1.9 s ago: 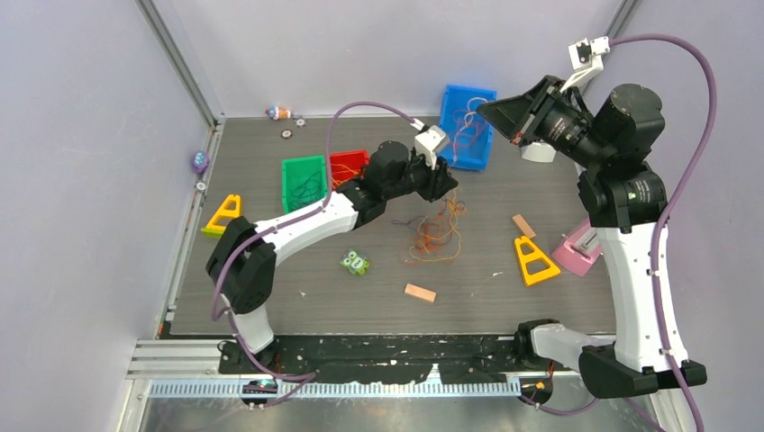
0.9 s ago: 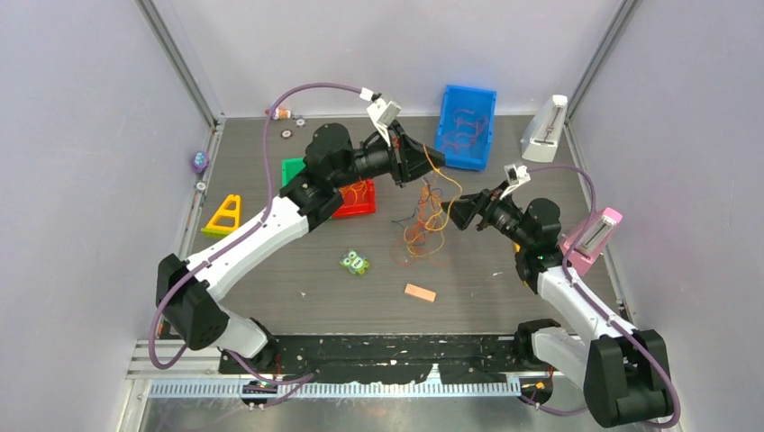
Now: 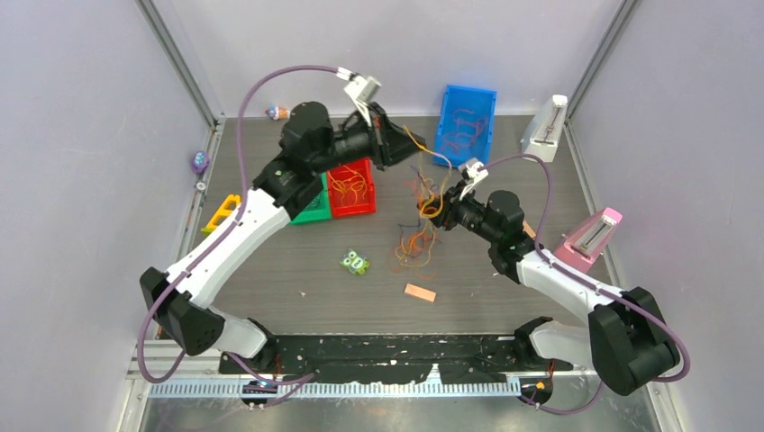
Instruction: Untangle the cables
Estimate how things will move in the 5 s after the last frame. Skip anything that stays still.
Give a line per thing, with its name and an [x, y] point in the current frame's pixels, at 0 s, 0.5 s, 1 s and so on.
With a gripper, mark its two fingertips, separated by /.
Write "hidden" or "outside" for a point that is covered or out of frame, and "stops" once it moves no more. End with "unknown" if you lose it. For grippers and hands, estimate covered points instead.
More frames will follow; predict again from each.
long yellow cable: [430, 179] [380, 166] [348, 176] [333, 180] [325, 179] [315, 180] [306, 181] [309, 181] [325, 168] [339, 152] [342, 149]
yellow cable: [418, 239] [429, 241] [440, 242] [433, 240] [420, 238] [414, 236] [419, 233] [427, 230] stops
purple cable: [417, 220] [424, 230] [430, 232] [429, 233] [425, 231] stops
orange cable: [423, 216] [428, 221] [434, 233] [429, 239] [422, 239] [418, 237] [423, 232] [432, 225] stops
robot's left gripper: [424, 141]/[425, 142] [340, 131]/[341, 131] [284, 133]/[285, 133] [297, 150]/[298, 150] [293, 136]/[294, 136] [290, 127]/[291, 127] [258, 131]/[260, 131] [280, 137]/[281, 137] [298, 128]/[299, 128] [311, 112]/[312, 112] [318, 99]/[319, 99]
robot's right gripper: [419, 204]/[424, 201] [460, 210]/[462, 210] [474, 225]/[499, 234] [426, 228]/[454, 219] [361, 238]/[380, 213] [345, 209]/[363, 196] [442, 209]/[457, 212] [445, 206]/[474, 210] [448, 211]/[476, 209] [448, 218]/[475, 215] [447, 222]/[473, 219]

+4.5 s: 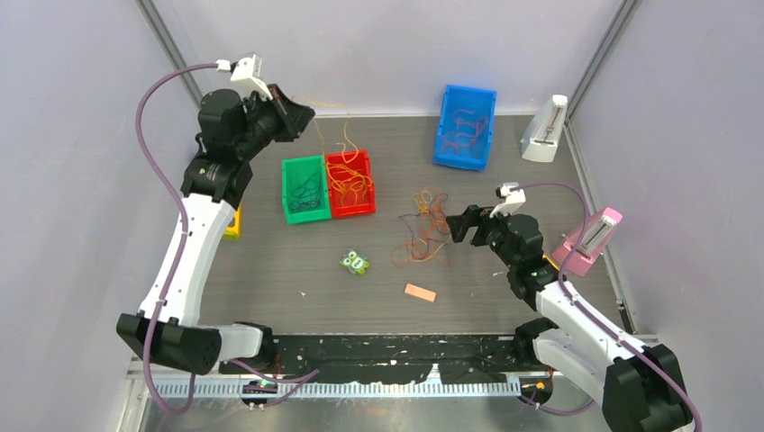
long yellow cable: [340, 150] [342, 149] [345, 148] [360, 157] [372, 174] [358, 175] [349, 179] stops
robot's left gripper: [311, 110]/[313, 110] [318, 101]/[320, 100] [326, 117]/[327, 117] [356, 136]/[357, 136] [373, 172]/[373, 172] [334, 165]/[335, 164] [329, 171]/[329, 170] [338, 182]/[339, 181] [342, 198]/[345, 197] [335, 193]/[347, 190] [327, 172]/[349, 168]

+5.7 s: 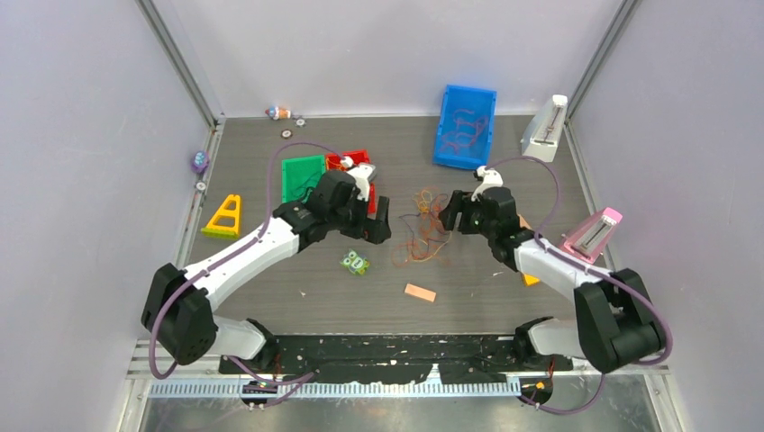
yellow cable: [427, 230] [427, 230] [429, 228] [428, 236] [425, 239] [416, 246] [406, 255] [396, 261] [396, 259] [396, 257] [395, 248]
purple cable: [424, 226] [424, 226] [419, 224] [427, 235] [429, 238] [423, 246] [412, 257] [399, 267] [399, 270] [400, 273] [416, 252]
orange cable: [420, 240] [420, 240] [418, 240] [421, 242] [420, 241] [412, 244] [401, 249] [391, 253] [389, 250] [387, 247] [386, 227]
orange cable: [432, 224] [432, 224] [430, 221] [432, 227] [428, 231] [420, 239] [408, 252] [397, 259] [397, 260] [396, 261] [411, 242]
robot's left gripper: [359, 223]/[389, 232] [355, 229]/[384, 241] [357, 227]/[382, 244] [380, 224]/[400, 244] [397, 211]/[418, 233] [397, 191]/[418, 207] [399, 220]/[400, 221] [385, 217]/[386, 218] [383, 212]/[384, 213] [387, 212]/[388, 213] [320, 187]/[321, 187]
robot's right gripper: [440, 215]/[461, 215] [434, 213]/[436, 213] [431, 197]/[432, 197] [432, 210]/[433, 210] [427, 214]/[427, 214] [424, 220]/[425, 220] [419, 252]/[423, 250] [420, 257]/[441, 250] [405, 259]/[425, 246] [382, 258]/[395, 245] [445, 236]/[447, 236]

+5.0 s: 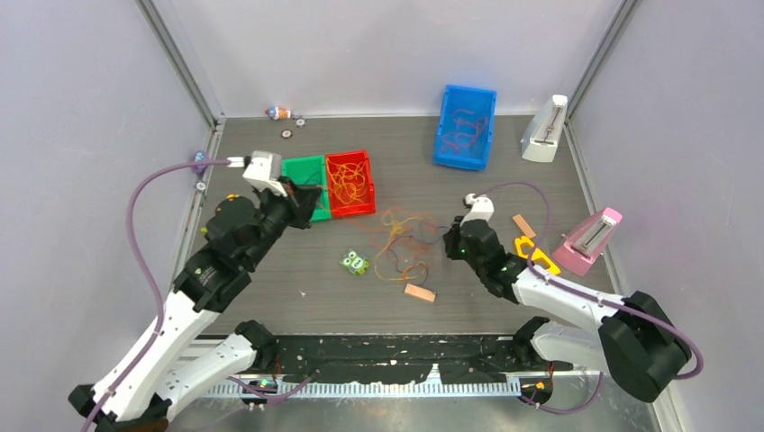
yellow cable: [395, 248] [384, 266] [379, 258] [391, 248] [406, 250] [428, 244] [423, 247] [421, 248] [421, 248] [419, 249] [413, 253]
purple cable: [417, 252] [402, 252] [399, 254] [401, 258] [400, 258] [401, 255] [402, 251] [402, 249] [402, 249] [401, 248] [397, 244]
orange cable: [386, 227] [358, 227] [352, 217] [361, 202] [357, 198] [364, 199] [365, 220] [369, 232] stops
orange cable: [412, 241] [408, 247] [405, 255] [405, 259] [408, 252] [409, 253] [409, 251] [409, 251] stops
robot's left gripper: [319, 187]/[320, 187] [308, 188]/[309, 188] [318, 178]/[319, 179] [331, 147]/[332, 147] [287, 157]/[288, 157] [284, 166]/[285, 166] [279, 158]/[280, 158] [325, 214]/[355, 213] [350, 233]/[383, 231] [372, 228]/[398, 224] [370, 223]/[371, 223]
robot's right gripper: [446, 236]/[448, 236] [438, 240]/[467, 239] [396, 250]/[419, 233] [363, 250]/[382, 231] [410, 235]/[411, 235] [452, 226]/[454, 226] [461, 237]/[476, 238] [439, 231]/[460, 228] [438, 233]/[459, 229] [442, 233]/[462, 229] [435, 237]/[462, 231]

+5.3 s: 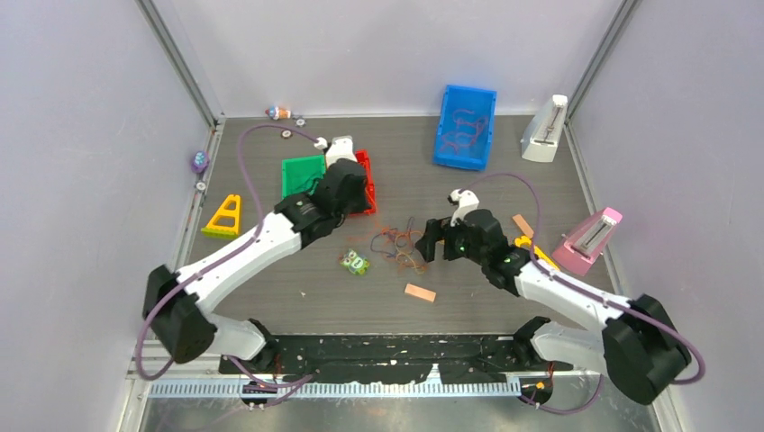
purple cable: [395, 241] [402, 239] [409, 238] stops
orange cable: [364, 233] [323, 201] [290, 175] [302, 176] [326, 173] [351, 171] [373, 169] [377, 171] [382, 173] [408, 180] [454, 167]
orange cable: [402, 246] [411, 241] [418, 237] stops
robot's left gripper: [362, 193]/[363, 193] [347, 166]/[348, 166] [264, 146]/[265, 146] [292, 150]/[293, 149] [325, 141]/[326, 140] [355, 147]/[357, 148] [378, 152]/[378, 152] [376, 150]/[377, 150] [373, 151]/[374, 151] [320, 180]/[352, 173] [293, 224]/[326, 221]
robot's right gripper: [416, 245]/[445, 237] [405, 250]/[432, 244] [451, 234]/[464, 236] [446, 222]/[476, 223] [437, 220]/[465, 216] [402, 201]/[423, 182] [368, 218]/[383, 190] [365, 197]/[372, 190] [361, 195]/[361, 194] [395, 179]/[395, 179] [447, 141]/[448, 141]

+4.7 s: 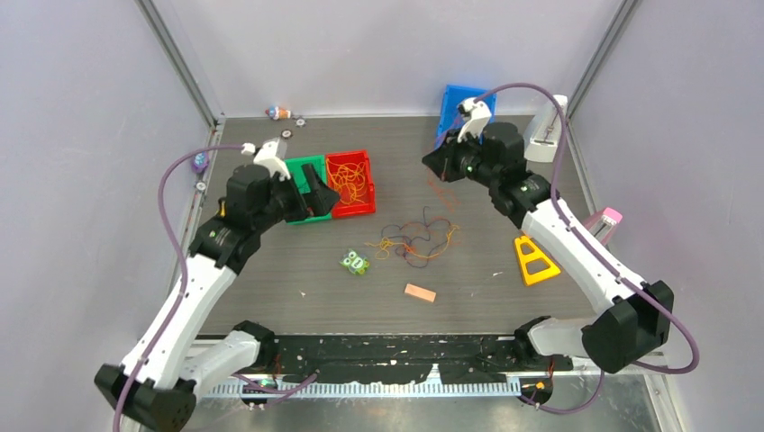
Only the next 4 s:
orange cable: [439, 187] [463, 152] [464, 133] [463, 140] [468, 138] stops
robot's left gripper: [305, 199]/[338, 194] [290, 236]/[322, 233] [292, 239]/[324, 236] [296, 238]/[328, 235] [299, 236]/[331, 235] [306, 239]/[337, 237] [321, 247]/[348, 245] [341, 261]/[368, 265] [350, 254]/[376, 262]
robot's right gripper: [425, 159]/[426, 159] [458, 126]/[459, 126] [459, 99]/[461, 99] [457, 133]/[458, 134] [456, 149]/[474, 153] [455, 109]/[484, 116] [448, 158]/[479, 162] [436, 224]/[465, 222] [438, 255]/[456, 254]

